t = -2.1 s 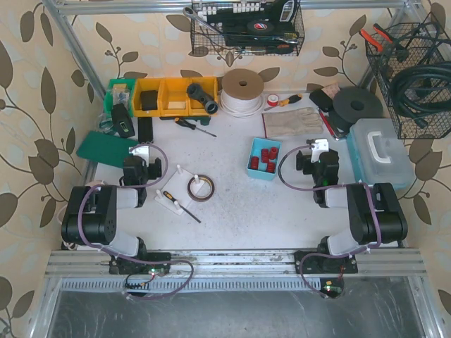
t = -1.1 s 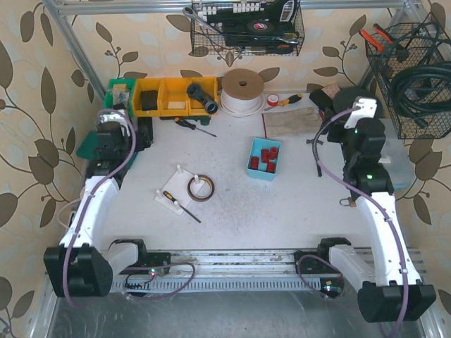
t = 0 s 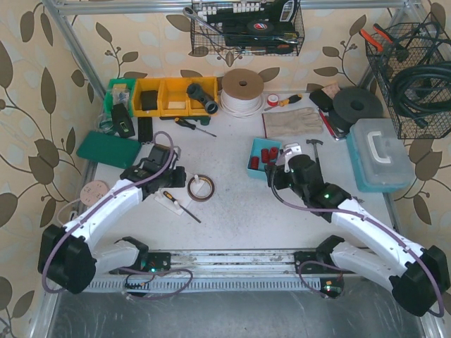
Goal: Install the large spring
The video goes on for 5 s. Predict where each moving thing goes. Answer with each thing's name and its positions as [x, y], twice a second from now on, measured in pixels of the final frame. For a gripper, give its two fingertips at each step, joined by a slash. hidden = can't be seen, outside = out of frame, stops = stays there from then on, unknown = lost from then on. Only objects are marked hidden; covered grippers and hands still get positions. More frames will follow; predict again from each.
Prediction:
brown tape roll: [201, 188] [201, 188] [201, 188] [199, 187] [196, 177] [173, 133] [169, 134] [169, 140] stops
robot's left gripper: [178, 176]/[185, 176] [184, 184]/[192, 185] [186, 187]/[193, 188] [187, 187]/[190, 187] [182, 174]/[185, 175] [160, 135]/[163, 134] [157, 136]/[160, 135] [152, 138]/[164, 134] [144, 154]/[158, 145] [154, 186]/[166, 173] [159, 198]/[167, 188]
robot's right gripper: [266, 167]/[289, 162] [273, 161]/[298, 158] [274, 161]/[299, 158] [275, 160]/[299, 157] [275, 160]/[300, 157] [274, 161]/[298, 158] [266, 164]/[290, 159] [266, 161]/[291, 156] [265, 162]/[290, 156] [261, 164]/[286, 157] [259, 165]/[283, 158]

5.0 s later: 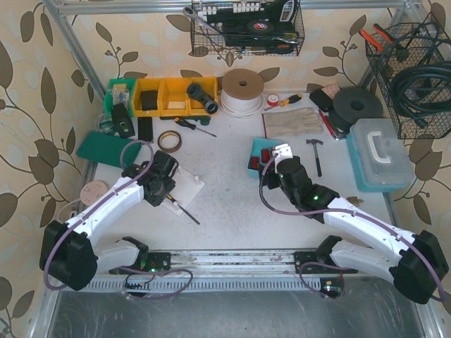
file with yellow-black handle: [180, 206] [180, 206] [180, 206] [181, 205] [179, 194] [177, 158] [180, 141] stops
robot's left gripper: [159, 197]/[167, 187] [167, 198]/[173, 191] [169, 201]/[175, 194] [170, 200]/[173, 196] [168, 187]/[171, 184] [162, 149]/[165, 145] [166, 133]/[168, 130] [169, 138]/[177, 129] [157, 142]/[170, 133] [178, 156]/[196, 154] [197, 156]/[213, 158]
robot's right gripper: [259, 165]/[283, 158] [258, 165]/[283, 158] [258, 165]/[283, 158] [258, 166]/[283, 158] [258, 165]/[283, 158] [258, 165]/[283, 158] [258, 166]/[282, 158] [258, 167]/[282, 159] [257, 166]/[281, 158] [270, 163]/[293, 159] [271, 149]/[284, 147]

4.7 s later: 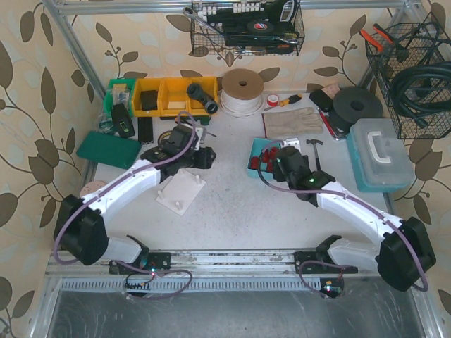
large red spring: [273, 153] hidden hidden hidden hidden hidden hidden hidden hidden [247, 142] [232, 141]
robot's left gripper: [199, 154]/[214, 155] [181, 166]/[200, 169] [174, 159]/[194, 161] [170, 158]/[191, 160] [169, 158]/[190, 160] [169, 158]/[189, 159] [169, 157]/[189, 159] [168, 158]/[188, 159] [169, 159]/[188, 160] [180, 161]/[195, 160] [190, 151]/[195, 142]
robot's right gripper: [277, 162]/[297, 159] [266, 146]/[278, 143] [266, 150]/[277, 147] [265, 151]/[276, 147] [262, 149]/[273, 146] [264, 152]/[276, 149] [263, 152]/[275, 151] [264, 151]/[274, 151] [266, 148]/[273, 149] [264, 140]/[271, 141] [230, 145]/[236, 140]

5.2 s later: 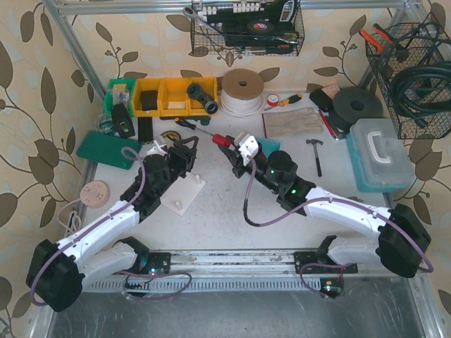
large red spring: [221, 141] [203, 150] [197, 146] [197, 146] [197, 147] [196, 152] [195, 154] [188, 151] hidden hidden hidden
robot's left gripper: [195, 149]/[196, 138] [193, 145]/[190, 133] [191, 147]/[188, 137] [191, 145]/[189, 138] [193, 148]/[190, 137] [192, 147]/[190, 140] [190, 149]/[189, 142] [182, 145]/[184, 140] [178, 146]/[186, 145] [172, 145]/[180, 144] [171, 150]/[179, 150]
robot's right gripper: [220, 145]/[226, 139] [203, 154]/[208, 147] [195, 152]/[200, 145] [194, 152]/[199, 146] [194, 152]/[199, 145] [193, 156]/[198, 149] [194, 158]/[198, 151] [206, 167]/[224, 143] [240, 175]/[263, 153] [245, 179]/[267, 157] [244, 179]/[267, 156]

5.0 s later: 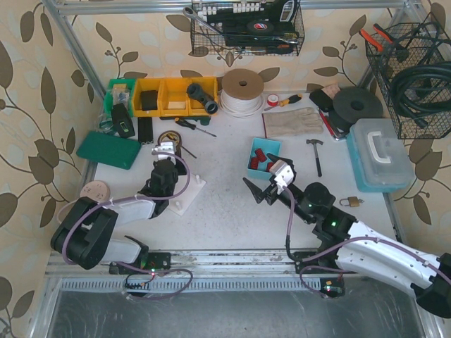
large red spring: [260, 155] [260, 155] [260, 155] [260, 155] hidden hidden hidden hidden hidden [258, 136] [240, 161]
robot's left gripper: [171, 150]/[179, 149] [173, 154]/[181, 154] [172, 154]/[183, 154] [164, 149]/[180, 148] [160, 156]/[181, 153] [162, 165]/[181, 164] [163, 163]/[184, 165] [162, 161]/[184, 163] [162, 162]/[184, 164] [164, 164]/[184, 165] [181, 156]/[196, 157]
robot's right gripper: [245, 179]/[267, 156] [245, 178]/[267, 156] [245, 179]/[267, 156] [249, 167]/[274, 151] [259, 155]/[270, 150] [262, 155]/[269, 152] [259, 158]/[266, 156] [257, 157]/[265, 153] [258, 158]/[264, 155] [258, 142]/[264, 139] [244, 162]/[250, 156]

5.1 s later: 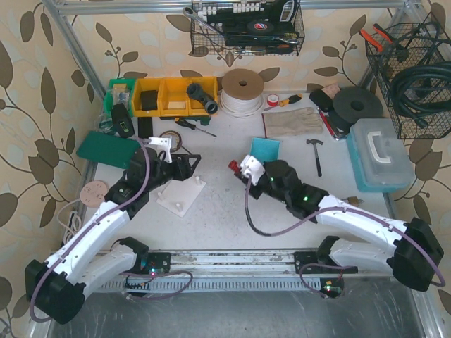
large red spring: [235, 168] [222, 174] [219, 175] [216, 176] [206, 181] hidden hidden hidden hidden [161, 197] [161, 197]
robot's left gripper: [188, 156]/[200, 157] [206, 165]/[216, 165] [212, 170]/[220, 169] [217, 173]/[221, 172] [195, 176]/[201, 175] [153, 182]/[161, 179] [151, 188]/[159, 185] [152, 189]/[160, 186] [154, 190]/[163, 188] [150, 183]/[167, 179] [172, 165]/[192, 164]
robot's right gripper: [236, 173]/[241, 166] [221, 180]/[225, 172] [220, 181]/[223, 174] [219, 182]/[223, 174] [221, 177]/[240, 154] [247, 157]/[272, 144] [247, 161]/[272, 148] [247, 161]/[273, 148] [248, 161]/[273, 148] [253, 157]/[279, 148] [260, 156]/[274, 151]

